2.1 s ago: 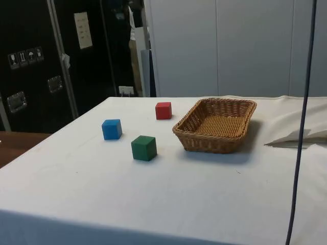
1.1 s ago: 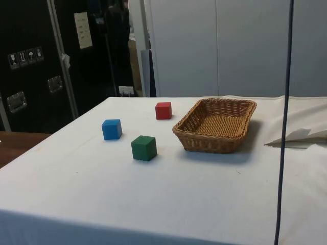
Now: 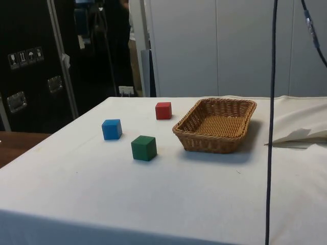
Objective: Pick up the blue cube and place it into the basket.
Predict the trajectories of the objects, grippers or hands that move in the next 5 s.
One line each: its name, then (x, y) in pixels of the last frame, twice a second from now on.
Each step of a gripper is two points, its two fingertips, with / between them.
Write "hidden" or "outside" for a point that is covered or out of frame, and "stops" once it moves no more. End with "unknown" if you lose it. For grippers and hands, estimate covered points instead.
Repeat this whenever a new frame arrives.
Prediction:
robot gripper: (90, 54)/(100, 50) (88, 69)/(98, 64) (88, 88)/(98, 81) (91, 98)/(99, 90) (94, 108)/(102, 99) (98, 116)/(105, 106) (101, 122)/(109, 111) (105, 125)/(113, 114) (107, 126)/(115, 114) (107, 129)/(115, 116) (106, 135)/(114, 122)

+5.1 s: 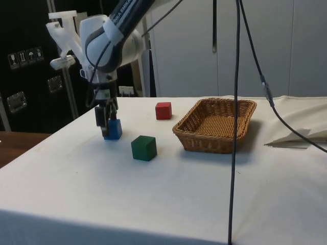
blue cube: (112, 130) (112, 130) (111, 118) (110, 106) (109, 94) (116, 85) (122, 78) (130, 73) (141, 66) (153, 62) (166, 62)
robot gripper: (106, 136)/(114, 124) (108, 137)/(113, 128) (107, 125)/(112, 116) (106, 113)/(111, 105) (105, 101)/(110, 93) (111, 91)/(117, 84) (119, 84)/(124, 77) (126, 79)/(131, 73) (138, 72)/(142, 66) (150, 68)/(154, 62) (163, 68)/(167, 62)

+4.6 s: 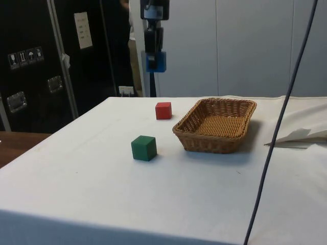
blue cube: (156, 62) (169, 62) (185, 65) (201, 70) (213, 77) (215, 84) (216, 99) (217, 112) (217, 119) (218, 123) (218, 123)
robot gripper: (153, 68)/(157, 62) (166, 68)/(169, 62) (182, 72)/(184, 65) (198, 77)/(200, 70) (211, 85)/(212, 77) (213, 92)/(214, 84) (214, 107)/(215, 99) (214, 120)/(216, 111) (214, 127)/(217, 117) (213, 127)/(218, 115) (209, 121)/(215, 110)

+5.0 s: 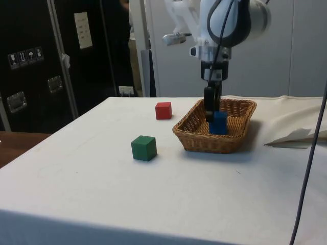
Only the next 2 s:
robot gripper: (209, 121)/(215, 110) (197, 110)/(203, 101) (183, 100)/(190, 93) (171, 93)/(179, 87) (166, 89)/(174, 83)

